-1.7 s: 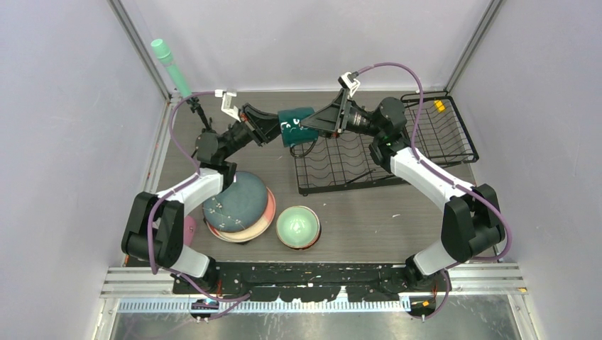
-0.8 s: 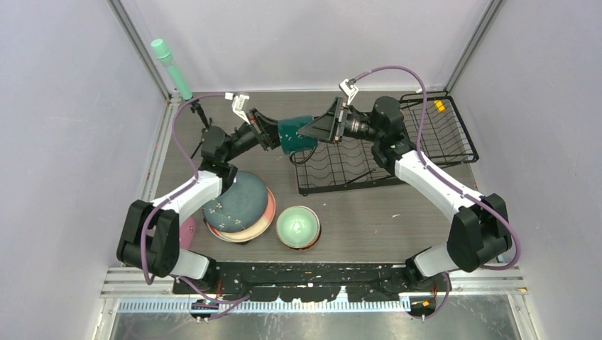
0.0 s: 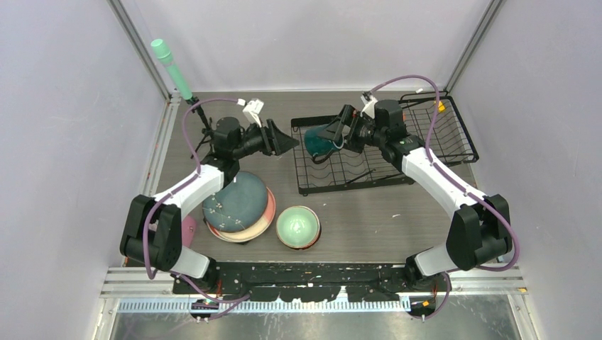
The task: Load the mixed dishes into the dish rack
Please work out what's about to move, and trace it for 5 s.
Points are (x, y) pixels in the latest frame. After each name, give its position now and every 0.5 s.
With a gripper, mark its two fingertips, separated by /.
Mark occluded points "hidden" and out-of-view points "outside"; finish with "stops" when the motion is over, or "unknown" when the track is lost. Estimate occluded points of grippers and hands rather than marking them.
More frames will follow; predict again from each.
dark teal mug: (320, 143) (339, 148) (355, 150) (367, 151) (377, 155) (387, 158) (389, 160) (387, 161) stops
left gripper: (299, 141)/(295, 145) (302, 150)/(297, 154) (303, 155)/(297, 160) (304, 157)/(296, 161) stops
right gripper: (316, 133)/(325, 142) (334, 140)/(346, 148) (348, 144)/(360, 151) (358, 147)/(369, 153) (365, 147)/(378, 154) (372, 148)/(386, 156) (374, 148)/(388, 156) (371, 149)/(386, 156) (371, 150)/(386, 157) (370, 151)/(384, 157) (362, 147)/(376, 152)

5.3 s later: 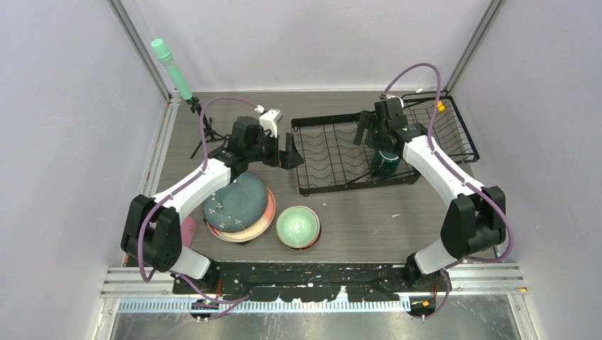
dark teal mug: (385, 163) (391, 163) (397, 163) stops
left gripper: (304, 161)/(296, 163) (302, 158)/(295, 162) (302, 159)/(295, 163) (299, 167)/(291, 170) (295, 177)/(287, 180) (291, 193)/(282, 194) (288, 203)/(280, 204) (287, 210)/(279, 210) (286, 216)/(278, 216) (285, 222)/(278, 222) (285, 224)/(278, 224)

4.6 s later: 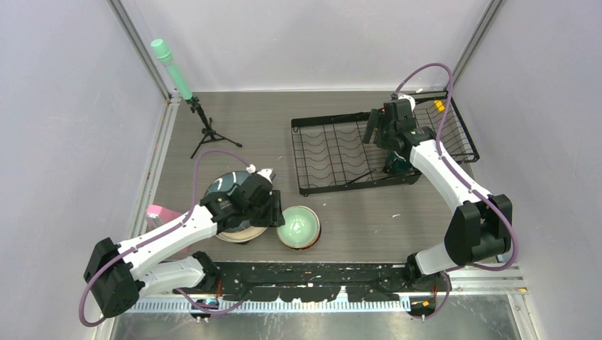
light green bowl: (297, 226) (297, 226) (297, 226) (296, 225) (296, 225) (296, 225) (296, 224) (296, 223) (296, 219) (294, 189) (289, 154)
left gripper: (285, 224)/(277, 224) (284, 224)/(278, 224) (283, 224)/(278, 224) (282, 224)/(277, 224) (282, 224)/(277, 224) (282, 223)/(277, 223) (283, 221)/(277, 222) (283, 220)/(277, 220) (283, 215)/(277, 216) (281, 186)/(276, 188) (278, 155)/(273, 157)
right gripper: (363, 143)/(377, 146) (363, 143)/(377, 146) (363, 143)/(377, 146) (363, 143)/(377, 146) (363, 143)/(377, 146) (362, 142)/(377, 145) (357, 140)/(374, 143) (351, 137)/(371, 142) (345, 134)/(366, 139) (335, 127)/(354, 133) (320, 123)/(336, 131)

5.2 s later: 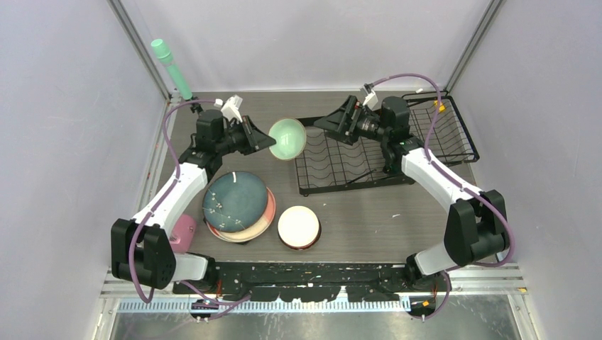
light green bowl: (287, 139) (287, 134) (288, 134) (289, 132) (289, 131) (288, 130) (289, 131) (289, 132) (297, 135) (308, 139) (326, 141)
left gripper: (277, 142)/(272, 144) (278, 137)/(273, 139) (279, 137)/(274, 139) (279, 135)/(275, 137) (279, 134)/(274, 136) (279, 133)/(274, 135) (279, 134)/(274, 136) (279, 136)/(275, 138) (283, 138)/(278, 141) (286, 141)/(281, 144) (288, 148)/(282, 152)
right gripper: (313, 123)/(326, 132) (303, 126)/(314, 135) (299, 128)/(308, 135) (299, 130)/(307, 136) (297, 129)/(305, 134) (296, 126)/(304, 131) (296, 127)/(304, 131) (295, 128)/(303, 131) (301, 130)/(308, 134) (308, 132)/(315, 136) (322, 133)/(330, 137)

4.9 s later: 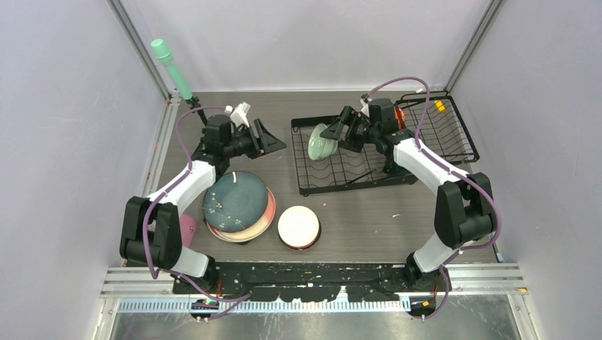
light green bowl: (323, 142) (342, 136) (357, 131) (362, 125) (363, 129) (363, 131) (362, 132) (361, 133) (359, 133) stops
left gripper: (287, 145)/(281, 148) (292, 167)/(284, 171) (291, 175)/(281, 178) (290, 180)/(281, 182) (290, 181)/(281, 182) stops
right gripper: (320, 134)/(327, 138) (335, 129)/(343, 132) (346, 126)/(356, 129) (350, 121)/(360, 123) (348, 125)/(357, 126) (346, 128)/(354, 129) (344, 130)/(353, 130) (342, 131)/(351, 131) (337, 136)/(347, 134) (332, 140)/(343, 137) (327, 137)/(340, 135)

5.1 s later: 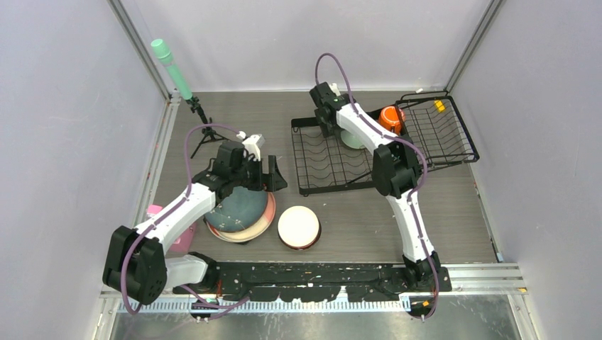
left gripper: (288, 185)/(279, 186) (290, 191)/(280, 192) (290, 192)/(280, 193) (292, 192)/(280, 192) (291, 205)/(279, 205) (287, 207)/(278, 208) (289, 207)/(280, 208) (292, 213)/(281, 213) (291, 215)/(280, 215) stops
right gripper: (325, 136)/(340, 134) (327, 133)/(343, 133) (327, 145)/(344, 146) (322, 153)/(342, 157) (323, 168)/(344, 174) (325, 170)/(347, 176) (330, 171)/(352, 177) (331, 178)/(354, 181) (332, 180)/(354, 183) stops

